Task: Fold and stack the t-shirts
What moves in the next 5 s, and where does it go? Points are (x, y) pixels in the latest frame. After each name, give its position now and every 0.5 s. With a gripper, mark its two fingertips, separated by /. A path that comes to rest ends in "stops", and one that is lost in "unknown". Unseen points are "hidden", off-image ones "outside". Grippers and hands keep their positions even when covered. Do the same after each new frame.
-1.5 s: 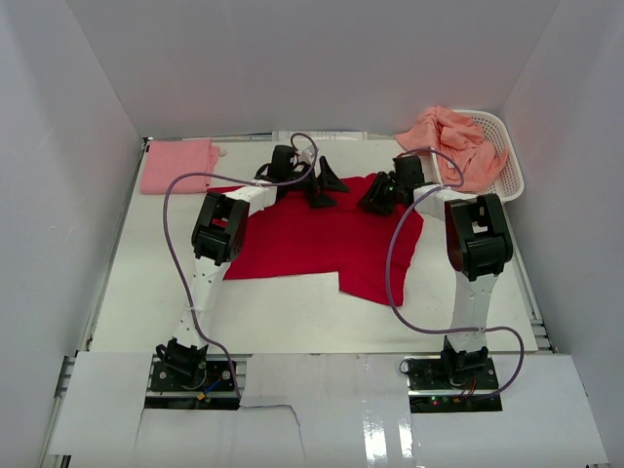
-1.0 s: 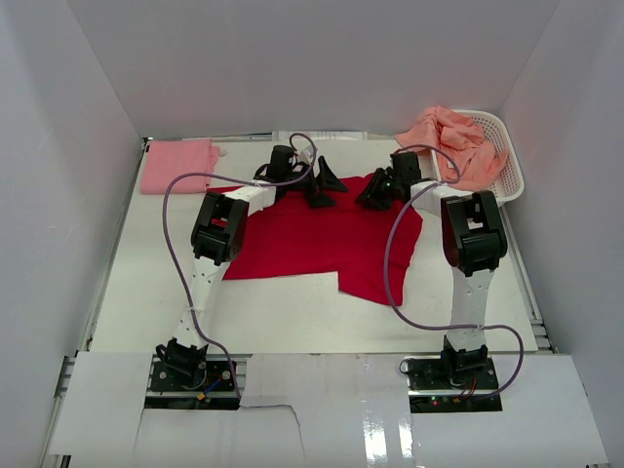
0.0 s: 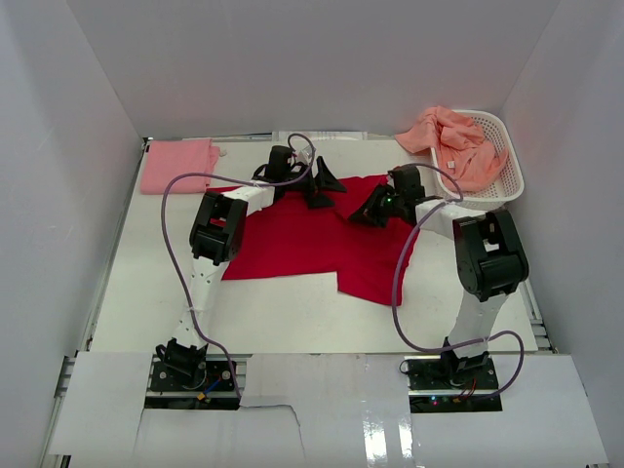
robot's right gripper: (349, 219)/(349, 219) (340, 231)/(346, 236) (380, 212)/(390, 214) (393, 214)/(410, 219) (389, 204)/(404, 208) (384, 204)/(398, 207) (375, 209)/(386, 212) (376, 212)/(386, 215) (375, 205)/(386, 208) (371, 212)/(379, 214) (376, 216)/(376, 216)

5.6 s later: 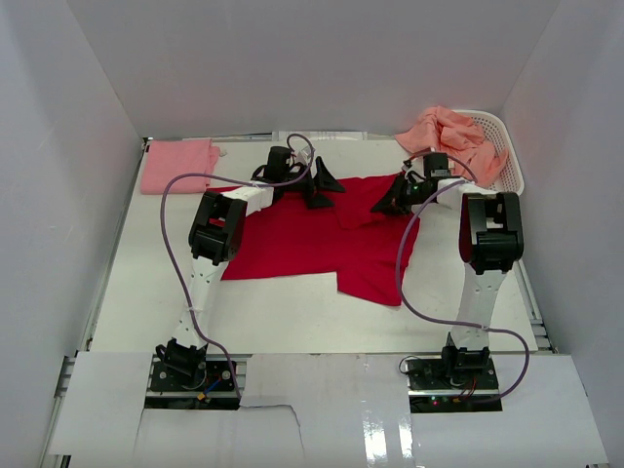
robot's right gripper: (371, 211)/(371, 211) (371, 227)/(371, 228) (383, 207)/(390, 214) (341, 228)/(355, 225) (344, 237)/(358, 232) (337, 231)/(349, 225) (337, 225)/(343, 222) (342, 227)/(346, 225) (341, 212)/(341, 212) (338, 225)/(338, 224) (327, 233)/(335, 230)

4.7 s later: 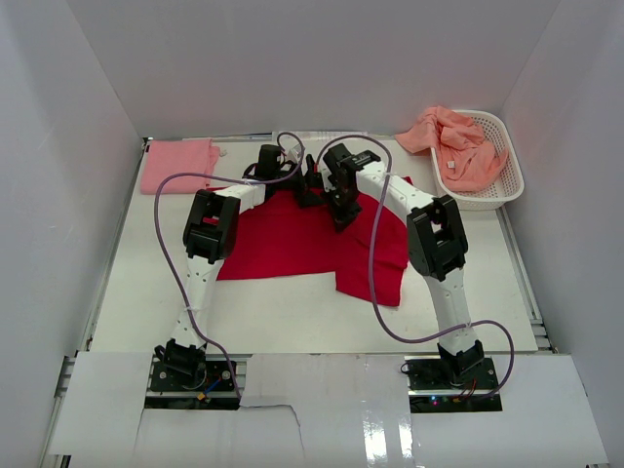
robot's right gripper: (337, 232)/(338, 232) (332, 236)/(344, 232) (377, 250)/(384, 253) (371, 239)/(380, 244) (369, 238)/(379, 243) (369, 239)/(375, 243) (371, 238)/(371, 238) (374, 235)/(374, 235) (378, 237)/(378, 237) (384, 245)/(392, 250) (395, 198)/(397, 198)

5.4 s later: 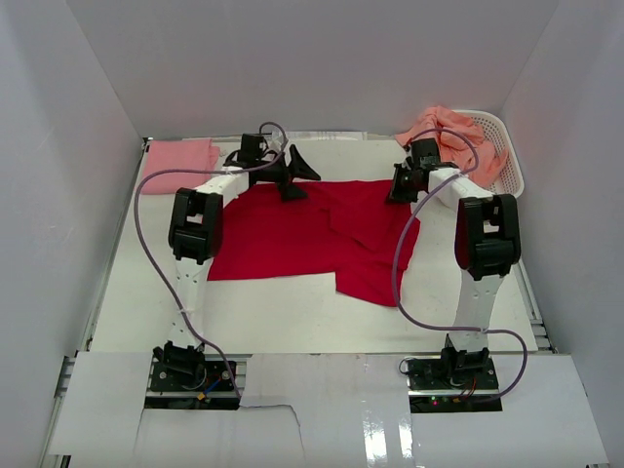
red t-shirt: (316, 236) (316, 236) (316, 235) (316, 234) (316, 227) (316, 218) stops
robot's left gripper: (309, 194)/(320, 177) (236, 181)/(249, 163) (226, 204)/(245, 187) (218, 203)/(239, 187) (219, 184)/(239, 169) (230, 169)/(248, 151) (202, 216)/(225, 197) (190, 253)/(206, 228) (187, 253)/(202, 227) (189, 258)/(203, 233) (194, 265)/(206, 241)
robot's right gripper: (387, 201)/(387, 201) (386, 195)/(386, 195) (387, 186)/(387, 186) (389, 185)/(389, 185) (393, 175)/(393, 175) (393, 164)/(399, 166) (390, 228)/(401, 231) (386, 293)/(399, 300) (378, 283)/(389, 289) (380, 289)/(380, 289) (381, 291)/(381, 291)

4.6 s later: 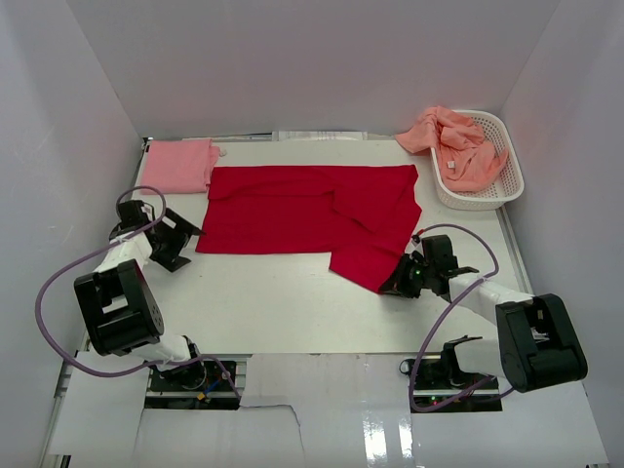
red t-shirt: (316, 217) (317, 218) (317, 218) (317, 218) (318, 220) (322, 227) (325, 234) (327, 237) (324, 232) (323, 227) (322, 223)
robot's left gripper: (189, 259)/(204, 233) (193, 265)/(204, 241) (191, 258)/(199, 238) (197, 251)/(202, 234) (201, 246)/(202, 245) (203, 250)/(203, 250) (205, 257)/(205, 257) (205, 259)/(205, 259) (204, 246)/(204, 246) (204, 242)/(204, 242) (203, 238)/(203, 238)
robot's right gripper: (380, 290)/(380, 290) (381, 291)/(381, 291) (382, 292)/(382, 292) (382, 291)/(382, 291) (383, 291)/(383, 291) (384, 296)/(384, 296) (388, 307)/(388, 307) (397, 307)/(397, 307) (394, 280)/(394, 280) (394, 252)/(394, 252) (398, 239)/(398, 239)

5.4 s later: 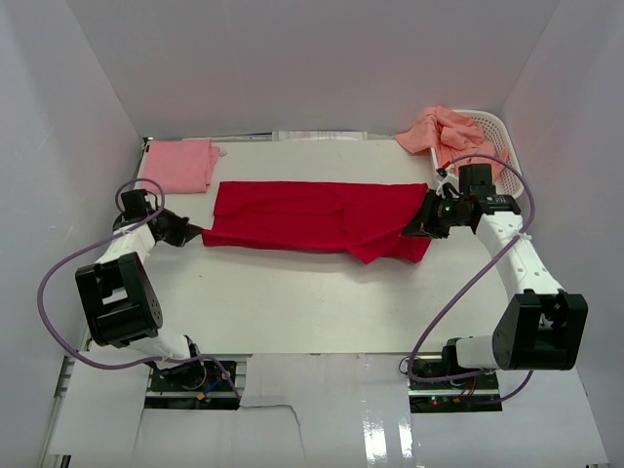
robot's left gripper: (201, 229)/(201, 229) (202, 217)/(202, 217) (205, 208)/(205, 208) (206, 202)/(206, 202) (218, 200)/(218, 200) (213, 200)/(213, 200) (211, 195)/(211, 195) (213, 195)/(213, 195) (210, 194)/(215, 181) (206, 190)/(216, 168) (251, 193)/(265, 172)
robot's right gripper: (403, 232)/(403, 232) (404, 214)/(404, 214) (402, 199)/(402, 199) (399, 196)/(399, 196) (399, 192)/(399, 192) (397, 190)/(397, 190) (399, 186)/(399, 186) (397, 189)/(397, 189) (392, 185)/(395, 187) (392, 186)/(400, 191) (369, 210)/(374, 217)

